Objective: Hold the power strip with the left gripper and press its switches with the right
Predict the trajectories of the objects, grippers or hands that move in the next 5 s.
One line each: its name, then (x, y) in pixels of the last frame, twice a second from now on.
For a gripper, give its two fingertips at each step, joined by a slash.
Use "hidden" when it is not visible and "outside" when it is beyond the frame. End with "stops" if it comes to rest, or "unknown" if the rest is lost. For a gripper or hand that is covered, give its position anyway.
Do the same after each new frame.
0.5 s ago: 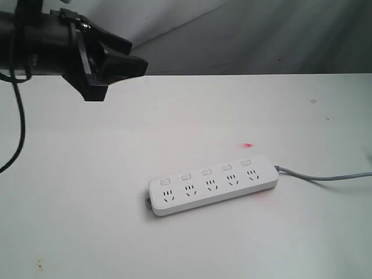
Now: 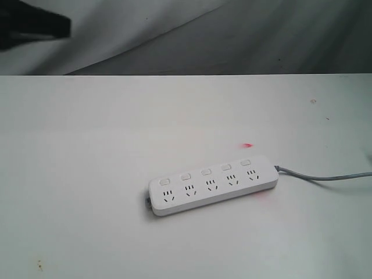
robot's left gripper: (61, 28)/(61, 28) outside outside outside outside outside outside outside outside stops

